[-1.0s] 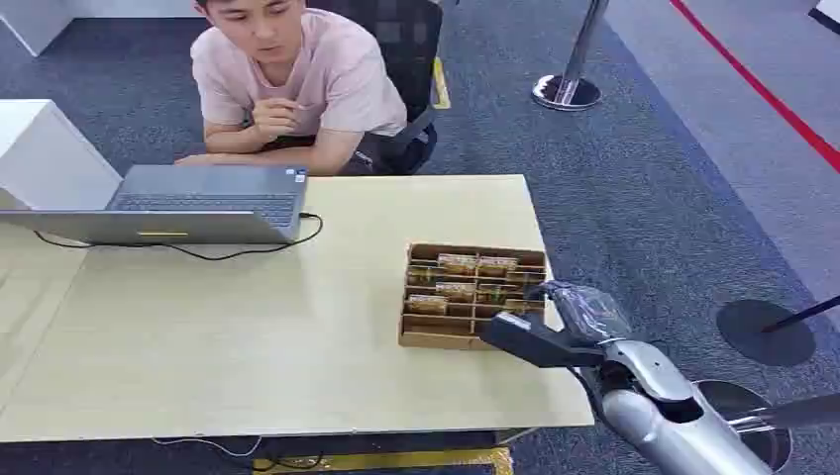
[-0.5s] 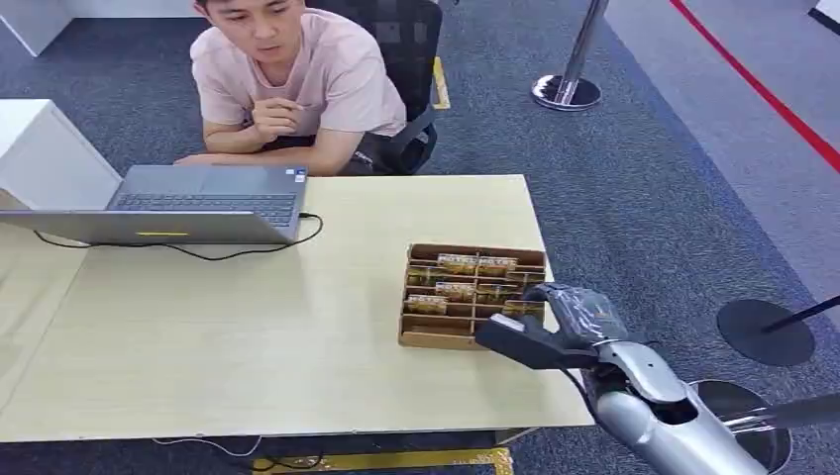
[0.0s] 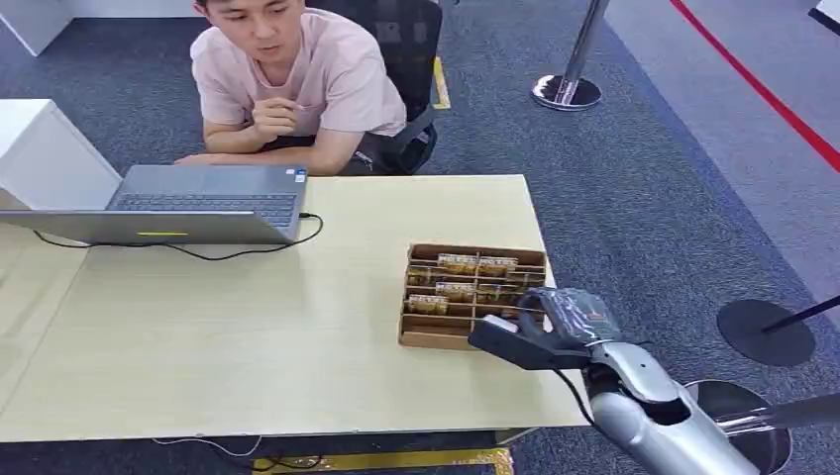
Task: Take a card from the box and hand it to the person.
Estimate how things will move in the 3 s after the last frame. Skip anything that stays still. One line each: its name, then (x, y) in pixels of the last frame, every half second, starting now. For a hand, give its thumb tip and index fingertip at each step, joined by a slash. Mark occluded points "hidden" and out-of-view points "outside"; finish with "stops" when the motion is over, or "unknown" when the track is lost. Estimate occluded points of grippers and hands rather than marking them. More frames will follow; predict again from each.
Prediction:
small yellow printed card: (524, 308) (520, 310) (520, 308) (556, 244) (542, 242) (503, 215) (486, 203)
five-fingered robot hand: (522, 315)/(520, 303) (517, 314)/(516, 304) (517, 312)/(516, 303) (550, 247)/(560, 241) (537, 247)/(539, 238) (508, 220)/(508, 211) (494, 209)/(495, 199)
human hand on the left: (291, 104)/(298, 108) (291, 104)/(298, 108) (291, 104)/(298, 108) (289, 98)/(297, 105) (253, 73)/(262, 70) (245, 67)/(254, 63) (245, 66)/(255, 63)
human hand on the right: (194, 159)/(175, 164) (194, 159)/(176, 164) (194, 159)/(176, 164) (196, 159)/(177, 164) (334, 122)/(320, 133) (500, 197)/(488, 213) (487, 198)/(484, 209)

